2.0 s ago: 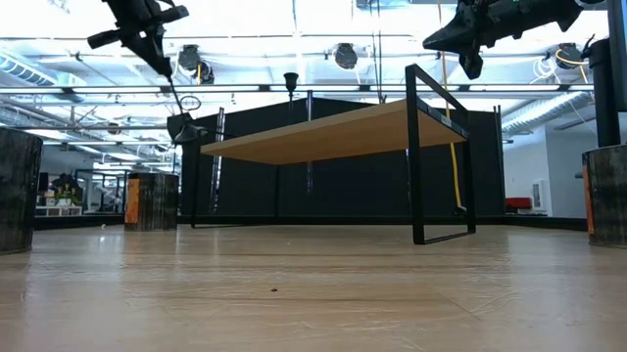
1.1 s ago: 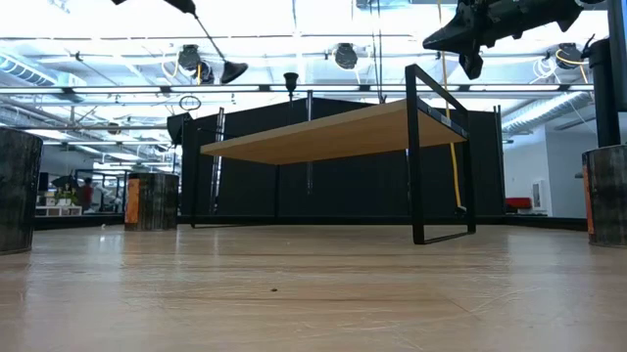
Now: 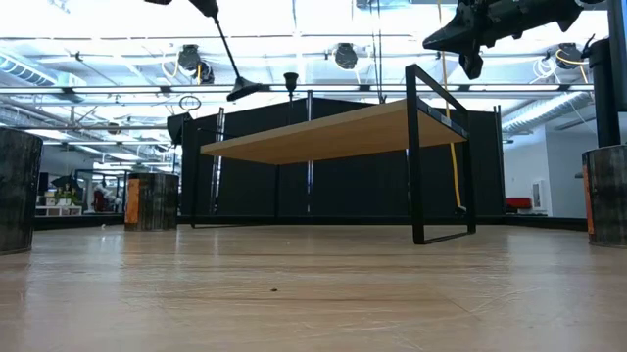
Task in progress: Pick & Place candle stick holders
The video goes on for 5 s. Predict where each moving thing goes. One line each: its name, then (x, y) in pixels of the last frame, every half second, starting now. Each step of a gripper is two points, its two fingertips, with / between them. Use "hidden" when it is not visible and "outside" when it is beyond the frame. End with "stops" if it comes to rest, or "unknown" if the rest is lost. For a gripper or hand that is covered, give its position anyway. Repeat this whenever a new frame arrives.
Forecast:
black candlestick holder: (232, 55) (238, 73) (238, 85) (238, 91) (238, 93) (237, 95) stops
robot's left gripper: (210, 17)/(211, 16) (221, 39)/(222, 38) (223, 52)/(224, 51) (223, 59)/(224, 58) (224, 59)/(225, 58) (222, 64)/(223, 63) (220, 66)/(223, 65) (227, 65)/(229, 64) (228, 63)/(231, 61) (232, 68)/(235, 66) (240, 66)/(242, 64)
robot's right gripper: (424, 43)/(424, 43) (424, 60)/(424, 60) (420, 60)/(420, 60) (420, 68)/(420, 68) stops

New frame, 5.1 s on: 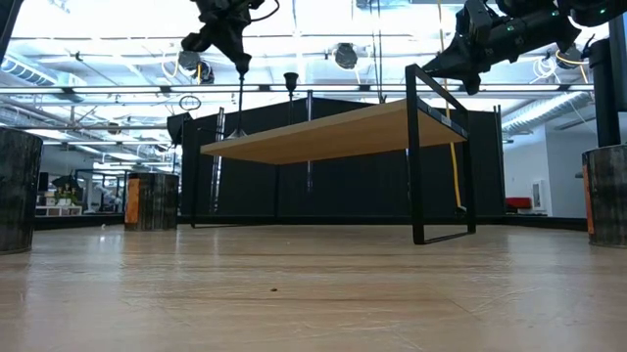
robot's left gripper: (240, 65)/(243, 63) (242, 47)/(244, 45) (235, 48)/(237, 46) (201, 20)/(204, 18) (199, 38)/(202, 36) (192, 71)/(194, 68) (178, 88)/(180, 84) (176, 83)/(177, 79) stops
robot's right gripper: (420, 71)/(420, 71) (420, 71)/(420, 71) (420, 71)/(420, 71) (426, 67)/(426, 67) (447, 38)/(447, 38) outside outside outside outside outside outside

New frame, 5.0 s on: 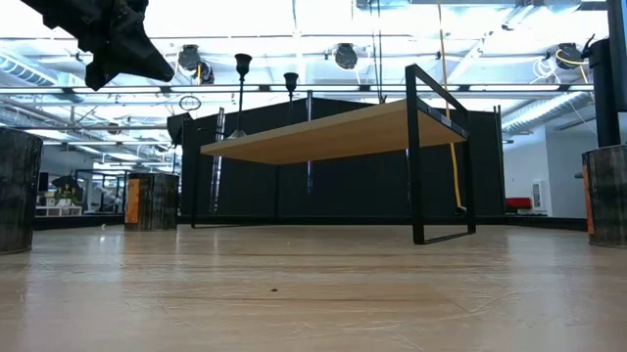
black candlestick holder: hidden hidden hidden hidden hidden hidden hidden hidden (466, 67) (351, 36) (293, 7)
robot's left gripper: (174, 78)/(175, 75) (174, 78)/(175, 75) (174, 78)/(175, 75) (174, 78)/(175, 75) (174, 78)/(175, 75) (175, 76)/(176, 72) (191, 32)/(190, 28) (211, 5)/outside outside outside outside

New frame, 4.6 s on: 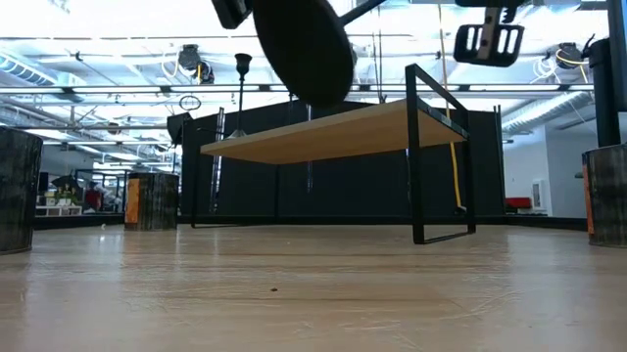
black candlestick holder: (328, 29) (284, 2) (297, 0) (296, 2) hidden (294, 0) (275, 0) (261, 0) hidden hidden hidden

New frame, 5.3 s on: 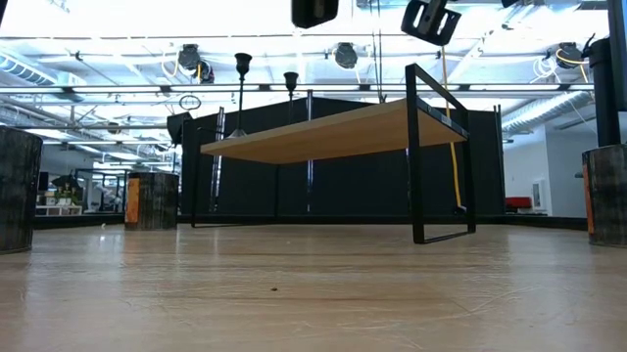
black candlestick holder: hidden hidden hidden (324, 12) (339, 49) (333, 42) (328, 47) (333, 46) (335, 45) (323, 65) (308, 80)
robot's left gripper: outside outside outside outside (350, 23)/(353, 22) (334, 4)/(337, 2) (326, 22)/(329, 21) (337, 13)/(340, 12) (339, 12)/(342, 10) (325, 34)/(328, 33) (309, 54)/(312, 53)
robot's right gripper: outside outside outside outside outside outside (613, 5)/(613, 5) (602, 1)/(602, 1) (526, 57)/(526, 57) (524, 70)/(524, 70) (525, 73)/(525, 73)

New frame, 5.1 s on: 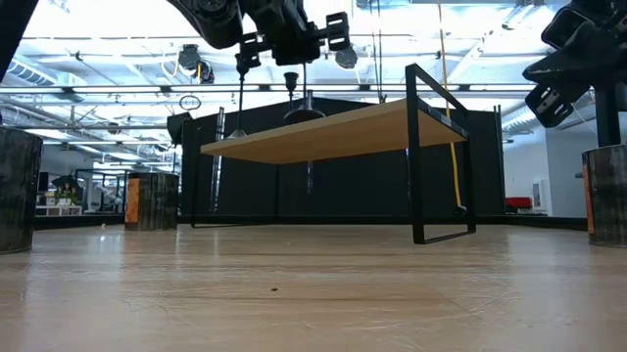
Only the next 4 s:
black candlestick holder: (305, 83) (299, 88) (294, 91) (293, 94) stops
robot's left gripper: (308, 56)/(311, 55) (301, 68)/(304, 67) (298, 74)/(301, 73) (298, 78)/(302, 78) (291, 77)/(300, 77) (290, 74)/(299, 73) (290, 68)/(300, 67) (311, 23)/(321, 18) outside
robot's right gripper: (526, 74)/(526, 74) (530, 76)/(530, 76) (530, 76)/(530, 76) (530, 76)/(530, 76) (530, 75)/(530, 75) (530, 74)/(530, 74) (530, 74)/(530, 74) (528, 68)/(528, 68) (525, 58)/(525, 58)

